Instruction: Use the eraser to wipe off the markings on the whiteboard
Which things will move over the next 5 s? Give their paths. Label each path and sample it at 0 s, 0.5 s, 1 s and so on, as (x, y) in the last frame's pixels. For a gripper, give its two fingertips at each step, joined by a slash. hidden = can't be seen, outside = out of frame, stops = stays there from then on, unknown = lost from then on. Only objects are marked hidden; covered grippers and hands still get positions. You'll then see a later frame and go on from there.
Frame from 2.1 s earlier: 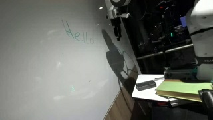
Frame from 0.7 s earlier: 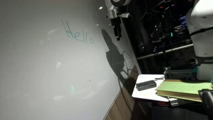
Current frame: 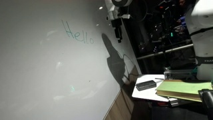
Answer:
gripper: (121, 39)/(120, 42) (130, 46)/(131, 49) (126, 53)/(129, 58) (134, 66)/(139, 72) (142, 77)/(148, 85) (144, 81)/(150, 89) (140, 82)/(147, 90) (142, 81)/(148, 90) (141, 78)/(147, 87) (142, 75)/(148, 83) (145, 77)/(152, 84)

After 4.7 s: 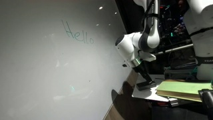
black whiteboard eraser: (146, 85) (146, 85) (146, 85) (146, 85) (146, 85) (144, 85) (136, 81) (112, 63) (92, 46) (89, 42) (87, 35)
gripper: (144, 76)/(150, 83) (146, 78)/(153, 85) (146, 79)/(154, 85) (146, 80)/(154, 86) (145, 80)/(152, 87) (145, 82)/(149, 86) (137, 79)/(140, 83) (108, 56)/(108, 59) (96, 47)/(94, 49) (93, 43)/(90, 45) (90, 35)/(87, 37)

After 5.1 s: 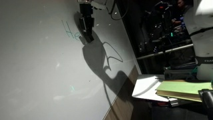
black whiteboard eraser: (86, 33) (91, 39) (97, 47) (94, 46) (81, 36) (65, 21) (66, 22) (73, 30) (81, 39) (87, 39) (84, 35)
gripper: (90, 34)/(87, 36) (95, 39)/(92, 41) (104, 50)/(101, 53) (101, 50)/(99, 52) (86, 39)/(83, 41) (68, 21)/(62, 22) (67, 22)/(62, 23) (78, 38)/(74, 41) (86, 41)/(83, 44) (92, 40)/(89, 43) (91, 38)/(88, 41)

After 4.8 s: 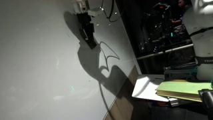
black whiteboard eraser: (88, 39) (78, 29) (72, 25) (68, 23) (63, 28) (44, 41) (59, 60) (101, 70) (126, 73) (141, 75) (147, 77)
gripper: (92, 40)/(89, 43) (84, 32)/(81, 34) (77, 26)/(73, 29) (74, 25)/(70, 28) (72, 29)/(68, 33) (53, 44)/(47, 49) (66, 60)/(62, 67) (103, 68)/(103, 74) (127, 70)/(128, 75) (145, 73)/(145, 79) (147, 73)/(148, 78)

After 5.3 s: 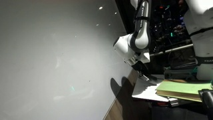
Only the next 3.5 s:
black whiteboard eraser: (148, 78) (149, 80) (149, 84) stops
gripper: (149, 75)/(150, 80) (150, 77)/(151, 82) (147, 74)/(148, 82) (140, 71)/(139, 78) (129, 53)/(127, 59) (123, 44)/(120, 48) stops

